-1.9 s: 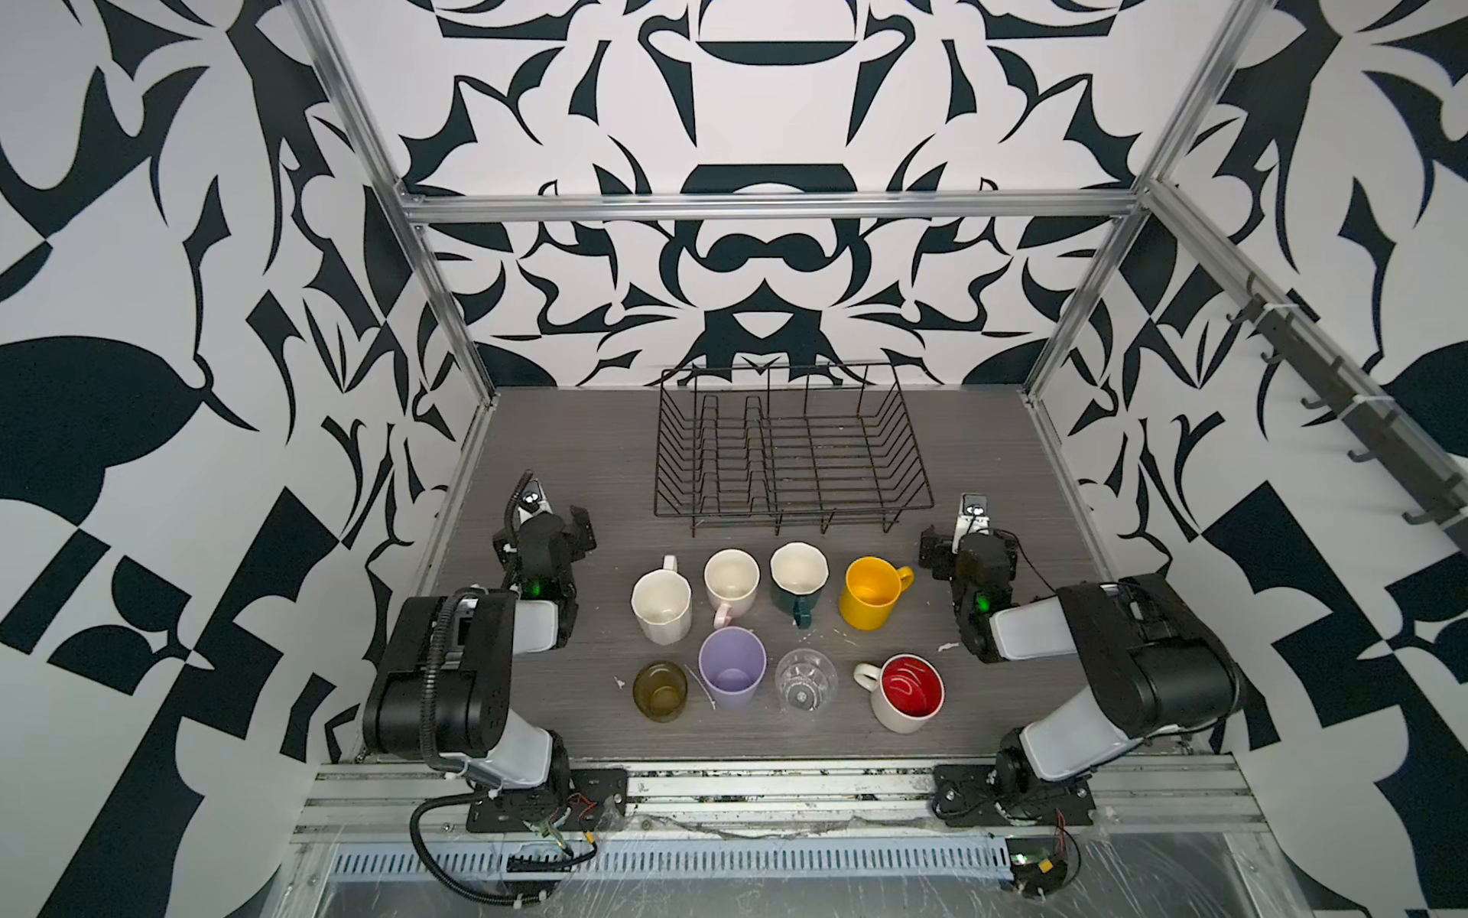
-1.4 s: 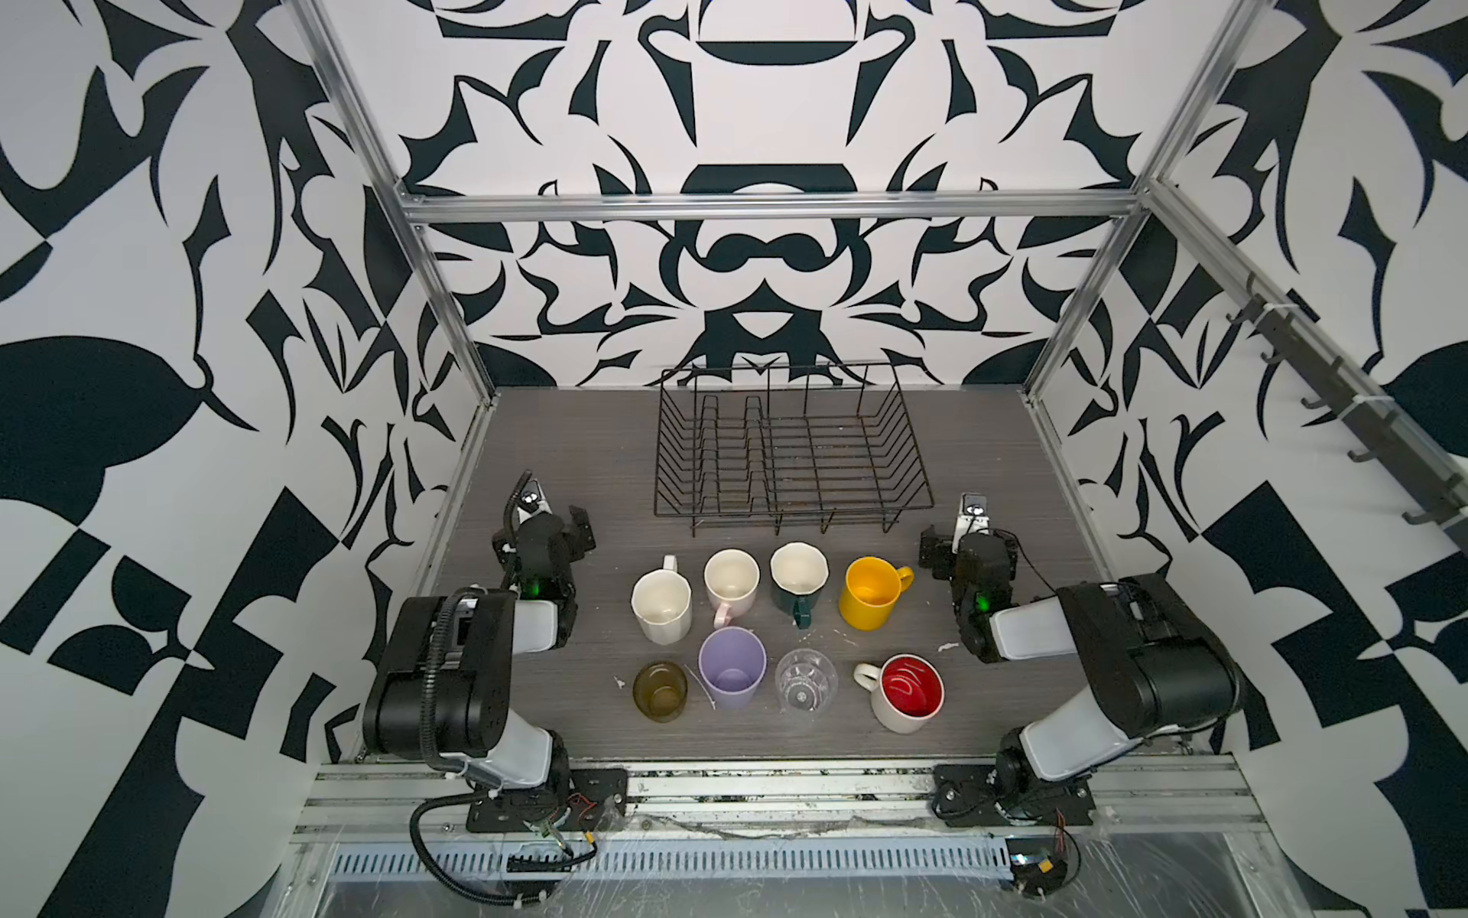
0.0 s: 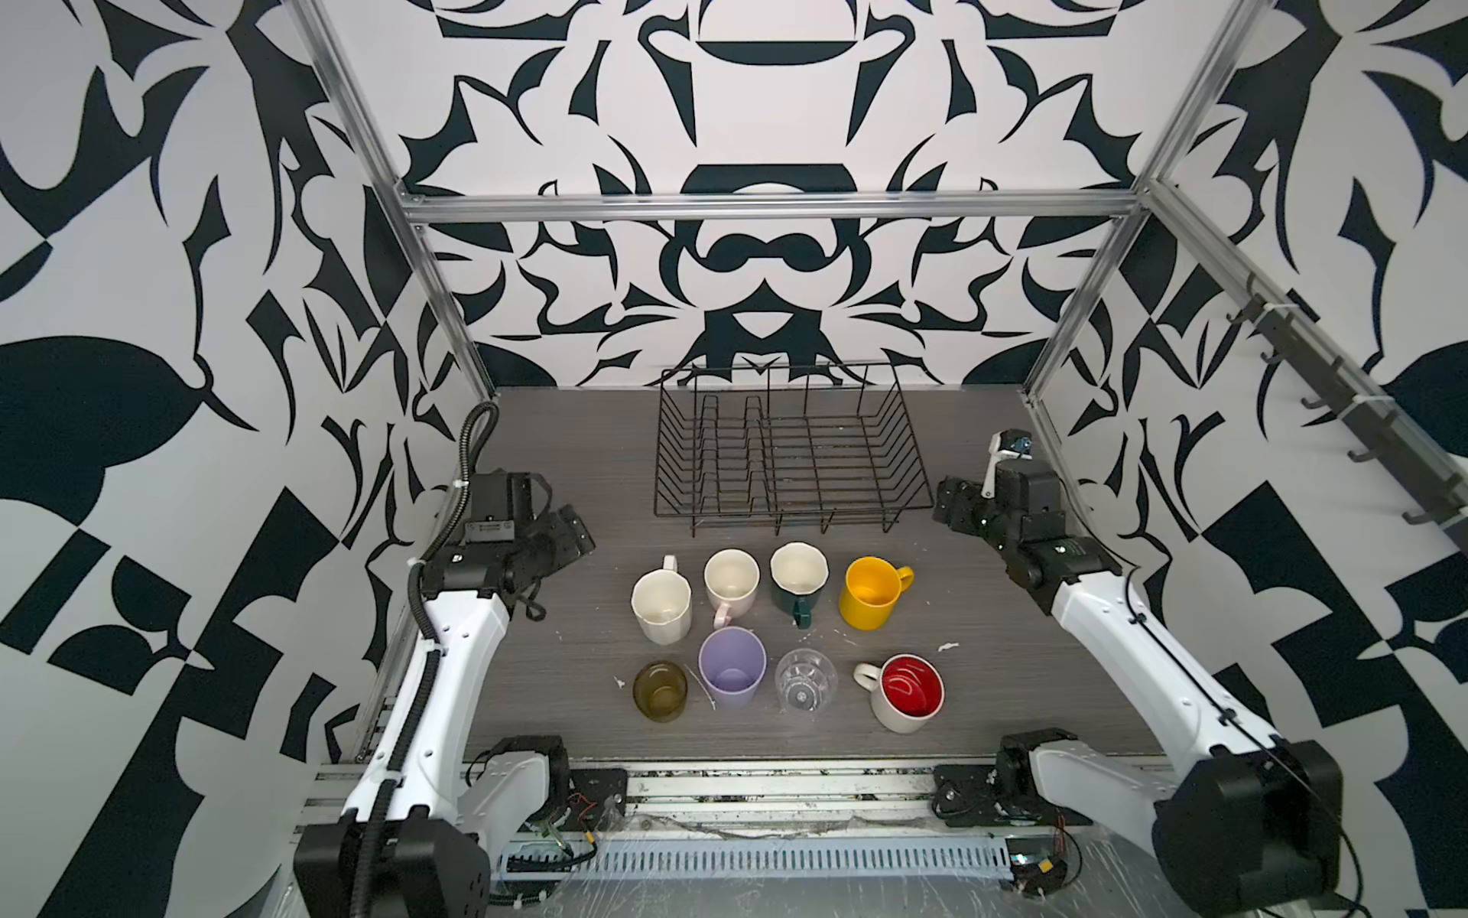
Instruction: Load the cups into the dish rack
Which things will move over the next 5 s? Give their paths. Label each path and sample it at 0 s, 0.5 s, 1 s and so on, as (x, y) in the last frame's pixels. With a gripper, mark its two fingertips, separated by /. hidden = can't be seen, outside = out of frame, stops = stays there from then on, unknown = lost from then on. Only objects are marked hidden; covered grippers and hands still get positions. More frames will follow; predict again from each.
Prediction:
white mug with lettering: (661, 604) (661, 604) (661, 604) (661, 604) (662, 604) (661, 602) (646, 580) (649, 515) (718, 434) (759, 448) (771, 455)
robot's left gripper: (535, 559)/(584, 530) (575, 626)/(618, 595) (598, 626)/(640, 597) (614, 614)/(651, 589) (626, 613)/(655, 596) (634, 609)/(648, 600) (615, 614)/(620, 612) (600, 522)/(605, 520) (690, 436)/(692, 436) (734, 450)/(735, 450) (750, 458)/(751, 458)
robot's right gripper: (940, 486)/(995, 498) (928, 478)/(977, 488) (928, 480)/(977, 492) (927, 484)/(975, 495) (925, 489)/(973, 500) (924, 490)/(972, 502) (919, 491)/(966, 503) (910, 479)/(954, 490) (884, 439)/(906, 428) (836, 428)/(844, 405) (793, 453)/(797, 418)

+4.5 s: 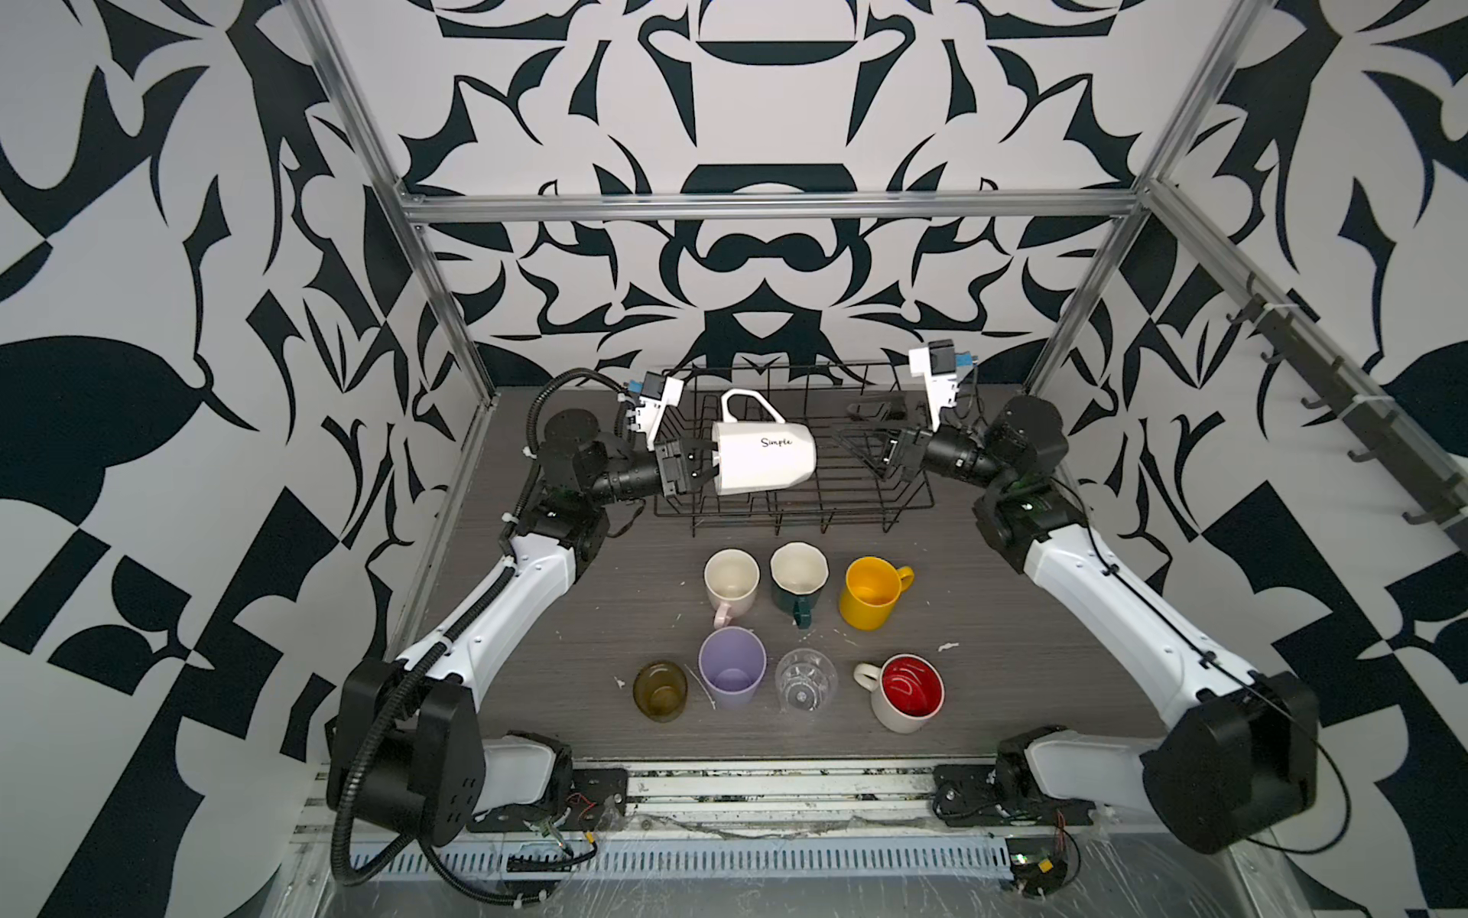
robot's left gripper: (736, 452)/(737, 452) (751, 458)/(752, 458) (758, 462)/(759, 462) (759, 462)/(759, 462) (760, 461)/(760, 461) (760, 458)/(761, 458) (760, 452)/(763, 451) (752, 447)/(758, 448) (759, 449)/(762, 449) stops
robot's right gripper: (831, 429)/(838, 405) (792, 453)/(796, 419) (773, 472)/(774, 436) (767, 479)/(766, 443) (767, 477)/(766, 442) (767, 473)/(767, 439) (762, 470)/(768, 441) (768, 466)/(780, 441) (763, 468)/(772, 442) (760, 466)/(763, 438) (762, 459)/(769, 429)

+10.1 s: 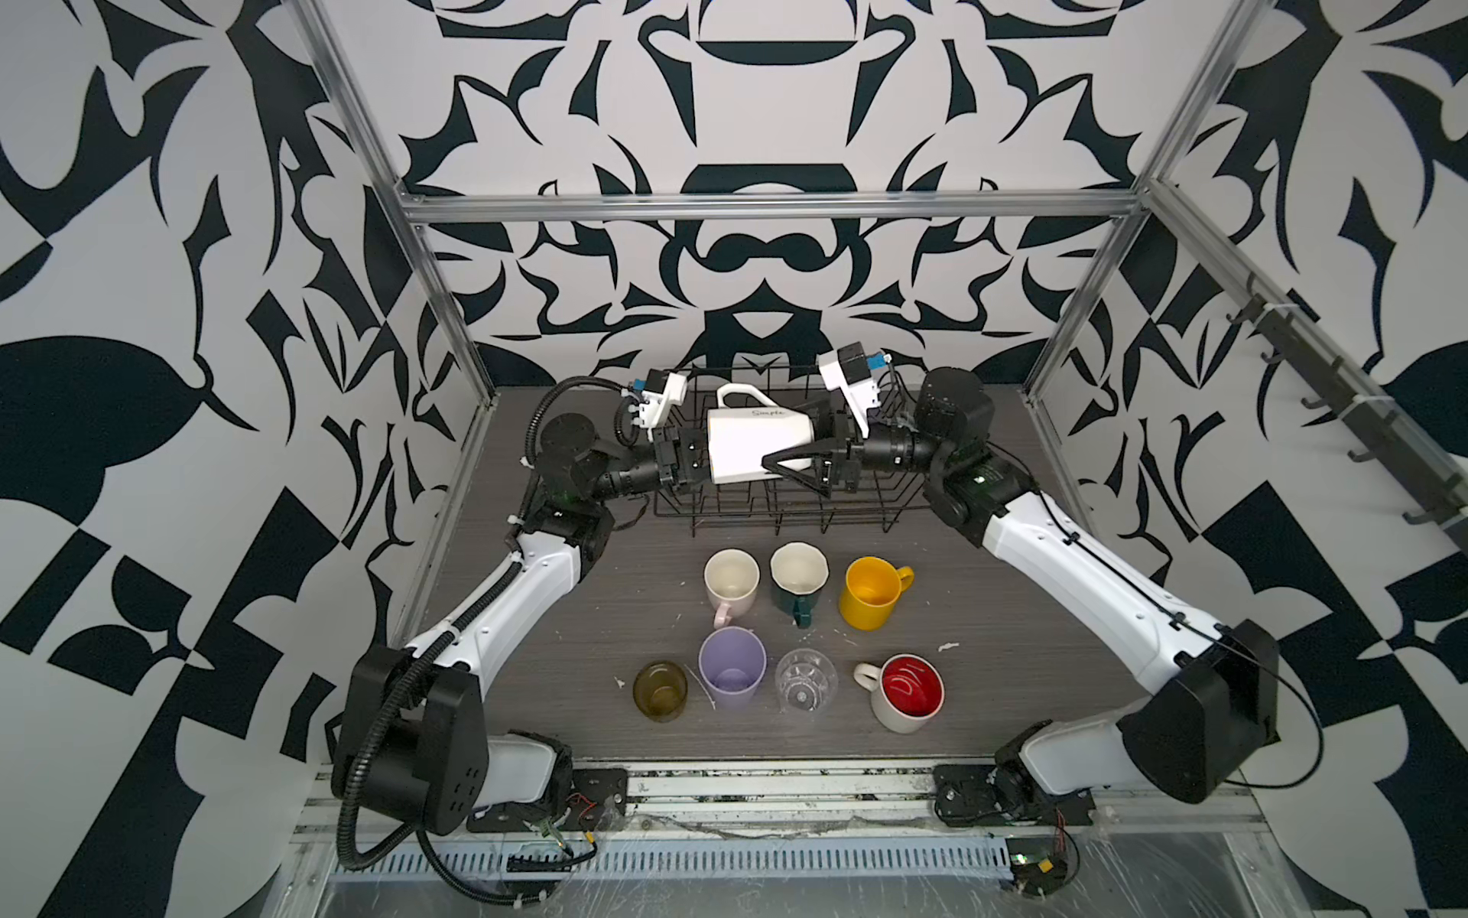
white mug with lettering: (757, 438) (757, 438) (757, 438) (750, 448) (757, 445) (801, 434) (837, 424) (851, 420) stops
robot's left gripper: (745, 449)/(745, 448) (744, 450)/(744, 448) (745, 452)/(745, 450) (743, 452)/(744, 446) (733, 451)/(737, 436) (705, 446)/(715, 431) (603, 431)/(626, 407) (551, 445)/(596, 424) (526, 470)/(584, 450) (526, 489)/(585, 468) (529, 504)/(587, 480)
robot's right gripper: (763, 461)/(766, 423) (763, 461)/(765, 423) (763, 460)/(765, 426) (758, 461)/(765, 432) (764, 456)/(775, 430) (802, 436)/(821, 417) (833, 424)/(872, 411) (840, 424)/(884, 410) (831, 404)/(874, 389) (836, 407)/(876, 392) (839, 416)/(878, 399)

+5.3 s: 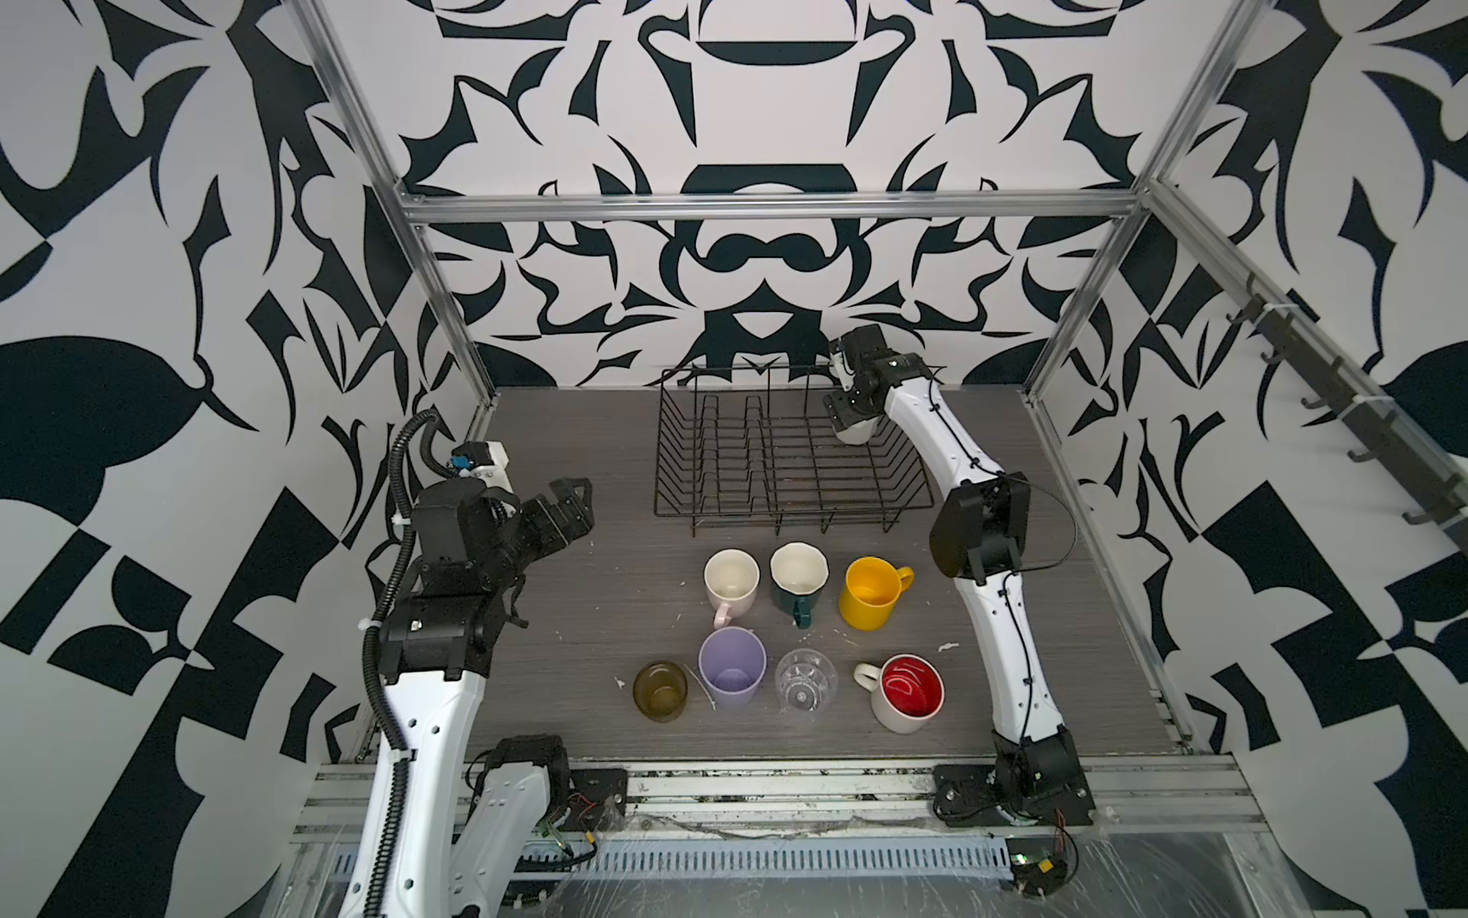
amber glass tumbler: (661, 691) (661, 691) (661, 691) (661, 691) (661, 691) (661, 691) (661, 691) (661, 691) (661, 691) (659, 678) (652, 641)
robot's left gripper: (531, 510)/(587, 483) (533, 512)/(588, 484) (530, 519)/(586, 489) (532, 532)/(586, 499) (568, 605)/(606, 574) (598, 671)/(633, 643) (609, 684)/(643, 659) (618, 693)/(657, 674) (621, 698)/(655, 680) (632, 688)/(651, 678) (633, 675)/(637, 674)
robot's right gripper: (837, 414)/(875, 398) (837, 414)/(875, 398) (833, 414)/(877, 395) (829, 405)/(876, 387) (840, 393)/(894, 384) (849, 426)/(903, 421) (856, 430)/(911, 425) (860, 430)/(915, 426) (861, 440)/(915, 436) stops

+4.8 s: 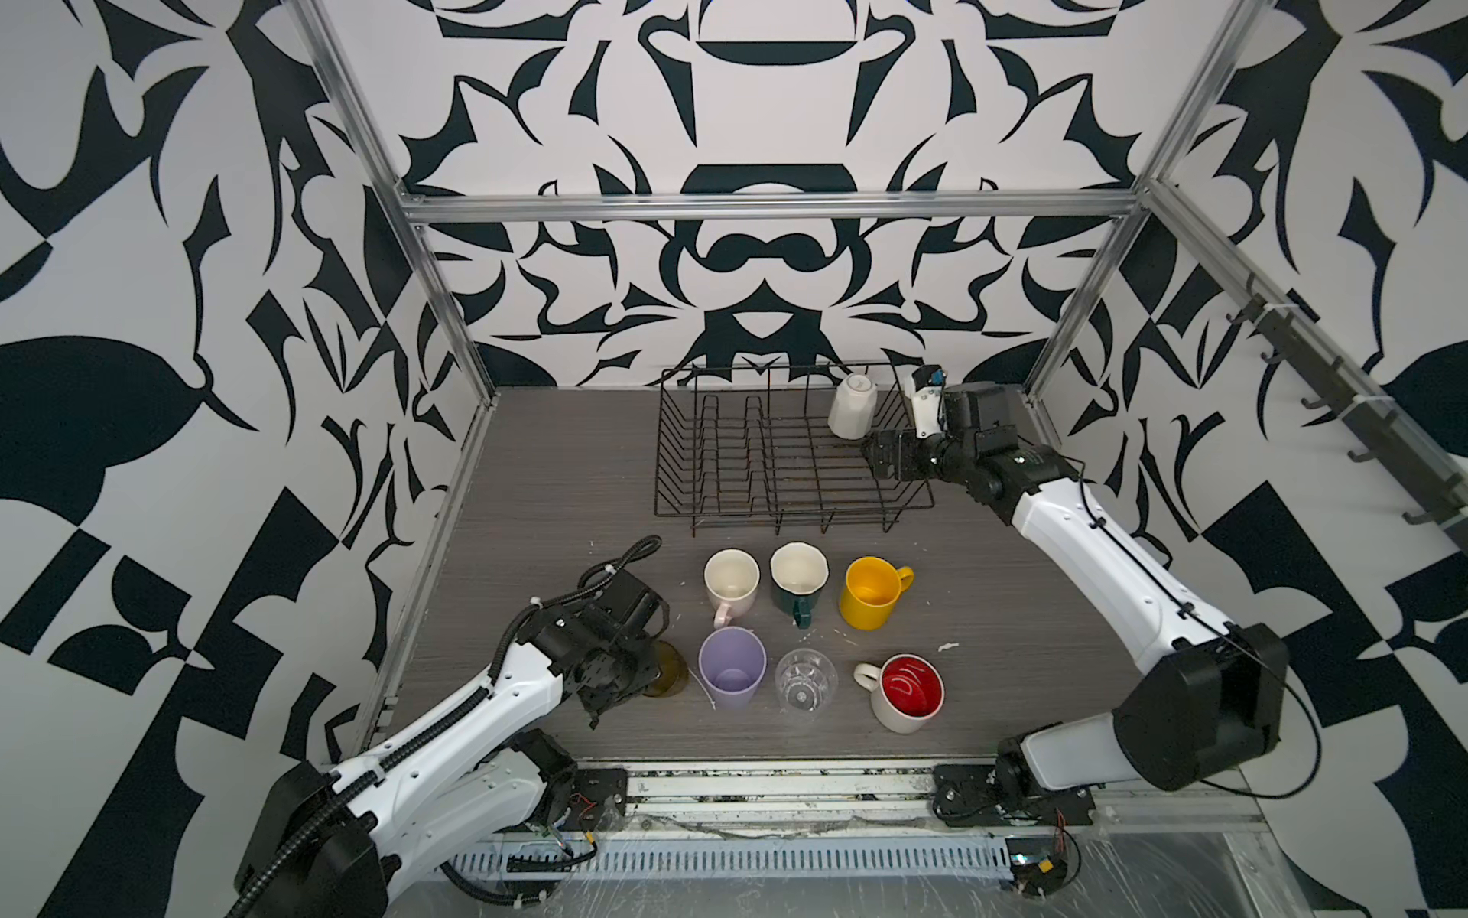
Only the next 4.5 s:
amber glass tumbler: (661, 668) (640, 601) (696, 516) (724, 485) (734, 481) (735, 484) (735, 484) (730, 484) (741, 465) (767, 416)
robot's left gripper: (639, 682)/(642, 681) (617, 609)/(621, 607) (670, 518)/(672, 516) (716, 483)/(717, 482) (723, 488)/(724, 488) (725, 490)/(726, 489) (726, 488)/(727, 488) (725, 489)/(727, 488) (707, 485)/(716, 480) (653, 487)/(684, 472)
robot's right gripper: (862, 447)/(917, 443) (861, 447)/(914, 442) (827, 452)/(858, 449) (783, 471)/(790, 458) (753, 482)/(756, 468) (742, 488)/(742, 475) (741, 487)/(738, 477) (741, 487)/(739, 477) (748, 464)/(754, 456) (774, 421)/(792, 413)

